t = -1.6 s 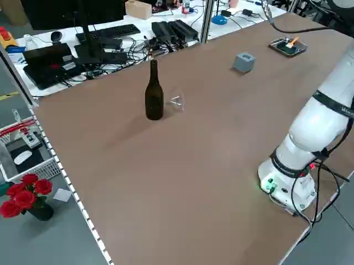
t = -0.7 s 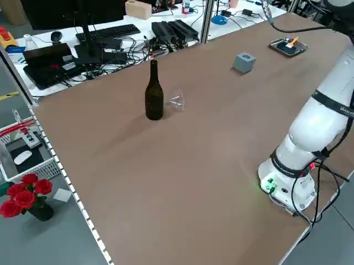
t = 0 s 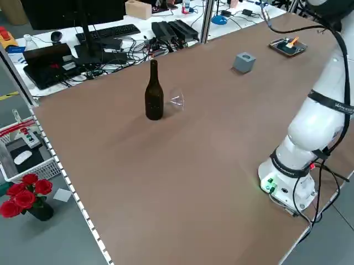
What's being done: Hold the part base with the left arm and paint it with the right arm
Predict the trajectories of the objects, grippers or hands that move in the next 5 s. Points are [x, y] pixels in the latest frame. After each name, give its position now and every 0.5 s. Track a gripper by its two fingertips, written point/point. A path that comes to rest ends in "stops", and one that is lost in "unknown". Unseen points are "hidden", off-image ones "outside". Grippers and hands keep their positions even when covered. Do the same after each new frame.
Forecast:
left gripper: outside outside [245, 39]/[257, 35] [244, 44]/[256, 40] [243, 51]/[255, 47] [243, 55]/[254, 52] [242, 57]/[252, 54] stops
right gripper: outside outside outside outside outside [293, 33]/[301, 36] [291, 36]/[299, 39] [290, 38]/[298, 42] [291, 39]/[296, 42] stops

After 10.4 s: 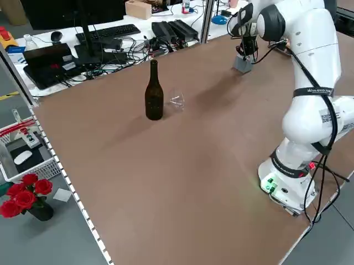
small paintbrush with orange handle: [285, 43] hidden hidden hidden hidden hidden hidden hidden hidden hidden [257, 54]
right gripper: [286, 39]/[289, 41] [285, 37]/[289, 40] [285, 35]/[288, 38] [283, 34]/[286, 37] [279, 33]/[283, 36] [276, 33]/[279, 36] [270, 34]/[273, 37] [261, 38]/[264, 41] [258, 41]/[261, 44] [257, 44]/[260, 47] [258, 48]/[261, 51]

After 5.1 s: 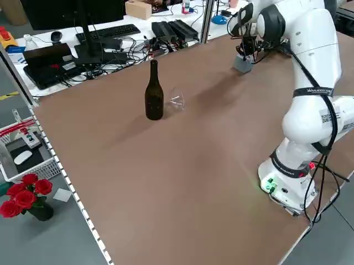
right gripper: [258, 49]/[261, 52] [260, 53]/[263, 56] [261, 54]/[264, 57] [261, 54]/[264, 57] [261, 55]/[264, 57] [258, 51]/[261, 54] [258, 46]/[261, 48] [264, 38]/[267, 41] [276, 34]/[280, 36] [285, 33]/[288, 36] [292, 34]/[295, 37]

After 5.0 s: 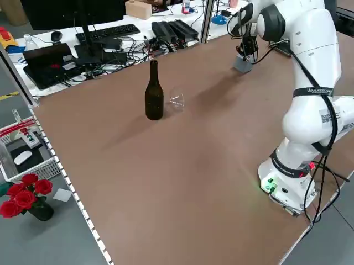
left gripper: [242, 59]/[250, 56] [242, 51]/[252, 48] [242, 44]/[254, 40] outside outside outside outside outside outside outside outside
right gripper: [292, 34]/[295, 37] [293, 34]/[296, 37] [294, 34]/[298, 36] [297, 33]/[301, 36] [299, 33]/[304, 35] [301, 33]/[307, 34] [303, 29]/[308, 31] [304, 26]/[309, 29] [306, 23]/[310, 26] outside outside

